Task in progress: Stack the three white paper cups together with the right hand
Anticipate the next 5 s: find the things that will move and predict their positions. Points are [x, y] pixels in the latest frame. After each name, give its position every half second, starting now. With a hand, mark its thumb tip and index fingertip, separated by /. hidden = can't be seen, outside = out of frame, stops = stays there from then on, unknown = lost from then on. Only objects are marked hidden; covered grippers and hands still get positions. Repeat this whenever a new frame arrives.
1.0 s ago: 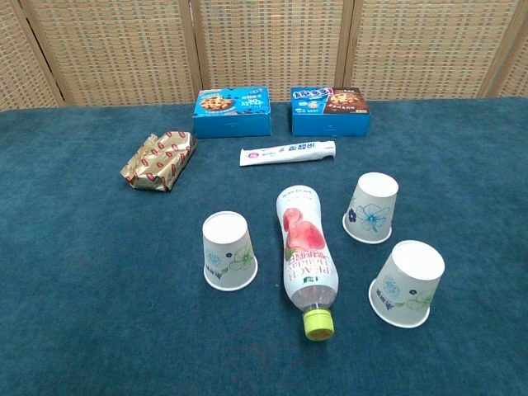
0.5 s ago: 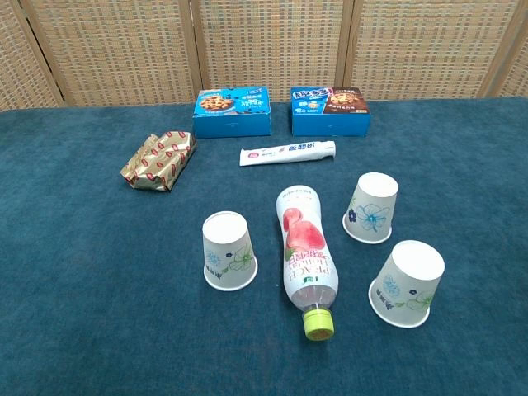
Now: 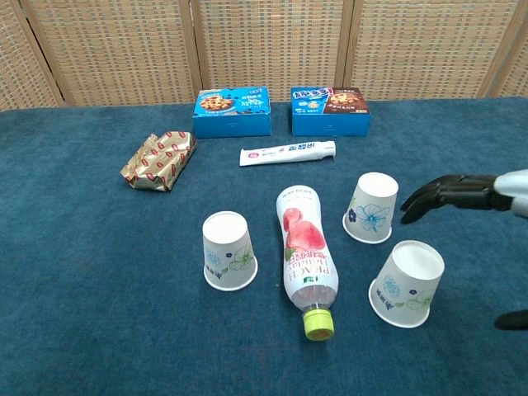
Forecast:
white paper cup with green flower: [406, 284] [406, 284] [407, 285] [404, 263] [402, 183] [389, 152] [382, 154] [385, 161] [382, 171] [380, 177] [372, 202]
right robot hand: [496, 323]/[403, 222] [438, 314]/[368, 233] [433, 298]/[391, 246] [430, 272]/[397, 224] [426, 190]/[397, 143] [407, 156]/[382, 116] [397, 156]/[373, 119] [407, 167]/[368, 118] [417, 190]/[353, 116] [414, 220]/[343, 145] [398, 245]/[315, 165]

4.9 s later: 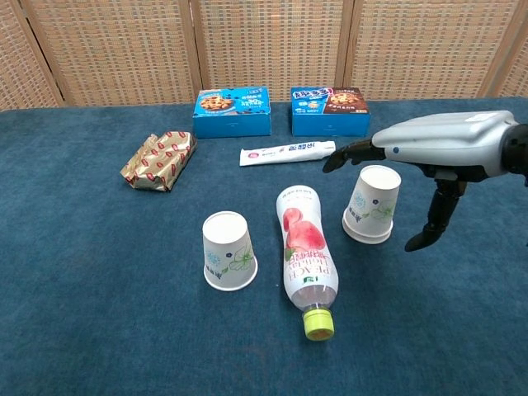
white paper cup with green flower: [229, 251] [229, 251] [229, 251] [229, 251] [227, 245] [238, 190] [358, 127] [380, 137] [384, 147] [382, 167] [375, 191]
right robot hand: [406, 248]/[324, 171] [359, 238]/[276, 155] [286, 252]/[225, 183] [253, 258]/[213, 209] [231, 255]/[205, 216] [243, 198]/[222, 154] [369, 133]/[350, 92] [391, 142]/[373, 104] [395, 152]/[377, 115] [398, 160]/[374, 123] [399, 165]/[365, 126]

